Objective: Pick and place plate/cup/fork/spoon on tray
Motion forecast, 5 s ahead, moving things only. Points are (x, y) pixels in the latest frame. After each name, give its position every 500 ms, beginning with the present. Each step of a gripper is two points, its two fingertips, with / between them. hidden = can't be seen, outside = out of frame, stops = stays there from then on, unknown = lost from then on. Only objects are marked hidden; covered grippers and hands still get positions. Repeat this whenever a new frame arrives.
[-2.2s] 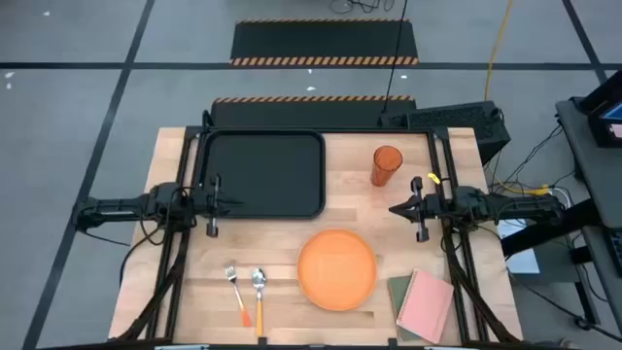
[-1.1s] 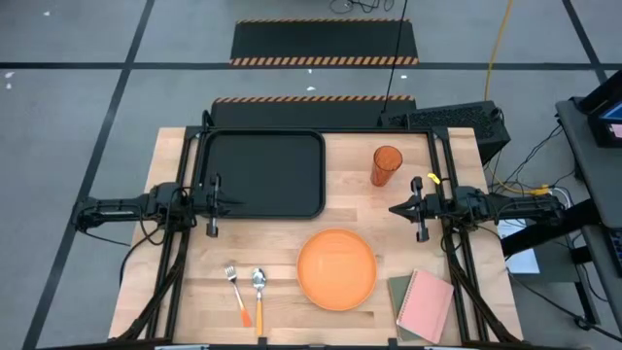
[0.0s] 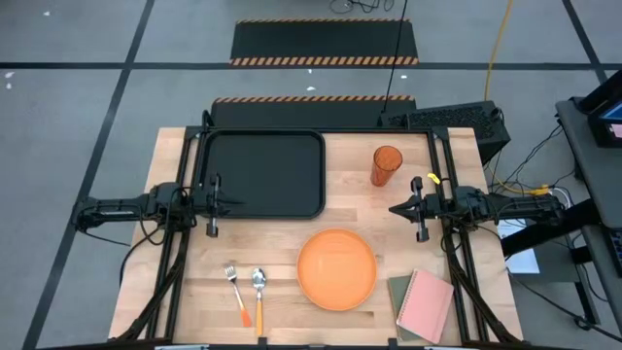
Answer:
robot's left gripper: (245, 204)/(245, 206) (245, 204)/(245, 206) (245, 204)/(245, 206) (245, 204)/(245, 206) (245, 203)/(245, 205) (238, 196)/(238, 198) (199, 169)/(199, 172) (218, 156)/(218, 159) (259, 169)/(259, 172) (270, 179)/(269, 181) (269, 179)/(269, 181)
robot's right gripper: (388, 212)/(388, 212) (388, 212)/(388, 212) (388, 212)/(388, 212) (388, 212)/(388, 212) (388, 212)/(388, 212) (388, 212)/(388, 212) (388, 212)/(388, 212) (388, 211)/(388, 211) (390, 203)/(390, 203) (383, 192)/(383, 192) (375, 170)/(375, 170)

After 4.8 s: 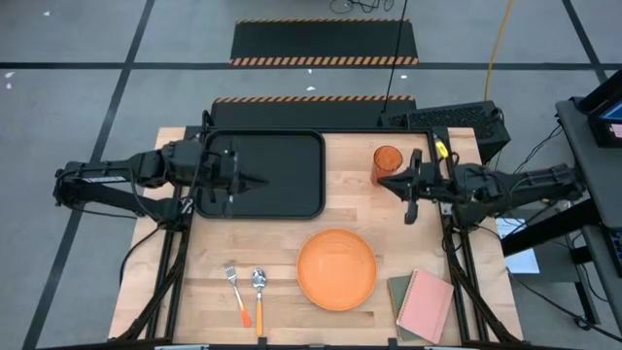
translucent orange cup: (386, 165) (386, 165) (386, 165) (386, 165) (386, 165) (386, 165) (385, 165) (372, 155) (342, 136) (319, 121) (317, 126)
robot's right gripper: (378, 179)/(378, 179) (367, 166)/(367, 166) (361, 178)/(361, 178) (374, 171)/(376, 166) (377, 174)/(380, 164) (380, 173)/(383, 164) (381, 170)/(382, 168) (370, 166)/(370, 166) (345, 147)/(345, 147) (321, 130)/(321, 130) (314, 127)/(314, 127)

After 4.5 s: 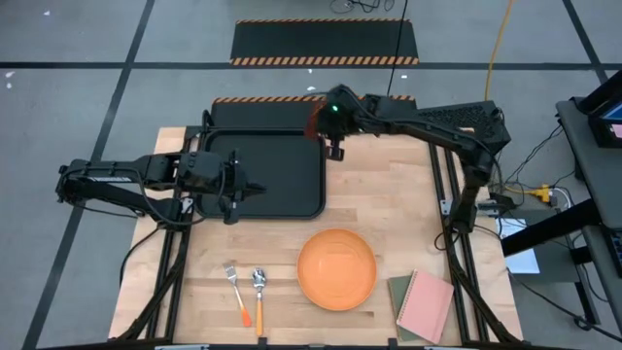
translucent orange cup: (319, 121) (317, 126) (314, 132) stops
robot's left gripper: (267, 189)/(266, 191) (267, 188)/(267, 190) (269, 186)/(269, 189) (269, 186)/(269, 189) (269, 186)/(269, 189) (269, 186)/(269, 189) (269, 186)/(269, 189) (269, 186)/(269, 189) (269, 186)/(269, 189) (271, 189)/(271, 191) (286, 213)/(285, 216)
robot's right gripper: (321, 130)/(321, 130) (314, 127)/(314, 127) (313, 134)/(313, 134) (313, 137)/(313, 136) (311, 136)/(312, 135) (311, 132)/(312, 130) (311, 140)/(312, 135) (306, 143)/(308, 137) (305, 138)/(306, 128) (309, 138)/(311, 125) (329, 196)/(330, 181)

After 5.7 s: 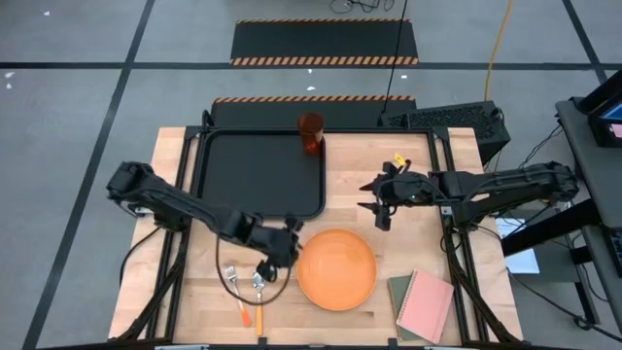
orange plate: (336, 269) (336, 269) (336, 269) (336, 269) (330, 252) (322, 243) (296, 200) (268, 177) (261, 169) (266, 170) (267, 171)
robot's left gripper: (303, 250)/(297, 259) (303, 270)/(296, 278) (302, 271)/(295, 278) (302, 271)/(297, 274) (298, 273)/(298, 273) (293, 269)/(293, 270) (272, 222)/(272, 223) (258, 203)/(257, 204) (261, 200)/(261, 201) (265, 203)/(265, 203) (267, 201)/(267, 204)

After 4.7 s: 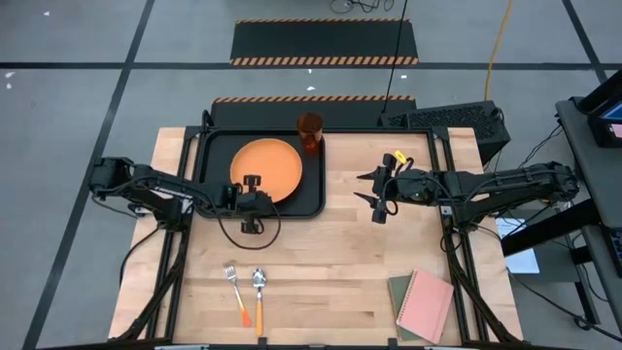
robot's left gripper: (265, 203)/(265, 203) (267, 201)/(266, 204) (263, 202)/(263, 204) (258, 201)/(258, 203) (247, 207)/(248, 209) (251, 234)/(252, 237) (260, 272)/(261, 274) (255, 289)/(257, 291) (260, 291)/(262, 293) (259, 297)/(261, 298) (247, 296)/(249, 296)
robot's right gripper: (354, 192)/(357, 178) (354, 192)/(357, 178) (354, 192)/(357, 178) (354, 192)/(357, 178) (354, 192)/(357, 178) (354, 192)/(357, 179) (352, 202)/(355, 188) (352, 225)/(353, 210) (351, 228)/(351, 213) (350, 231)/(350, 216) (355, 234)/(354, 220)

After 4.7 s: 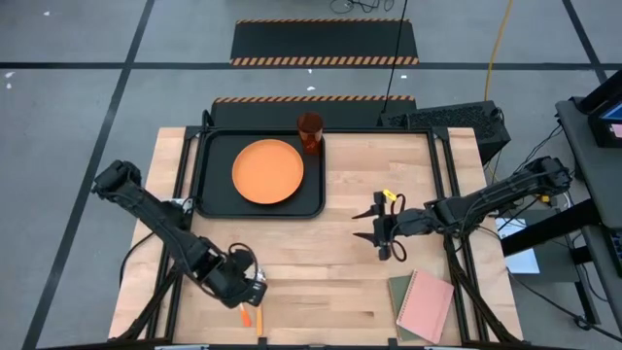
robot's left gripper: (252, 295)/(254, 296) (239, 296)/(241, 296) (232, 298)/(235, 298) (230, 296)/(240, 296) (230, 305)/(241, 304) (230, 304)/(241, 304) (228, 298)/(239, 298) (233, 292)/(243, 291) stops
robot's right gripper: (353, 232)/(352, 218) (356, 238)/(354, 224) (357, 241)/(354, 227) (359, 246)/(355, 233) stops

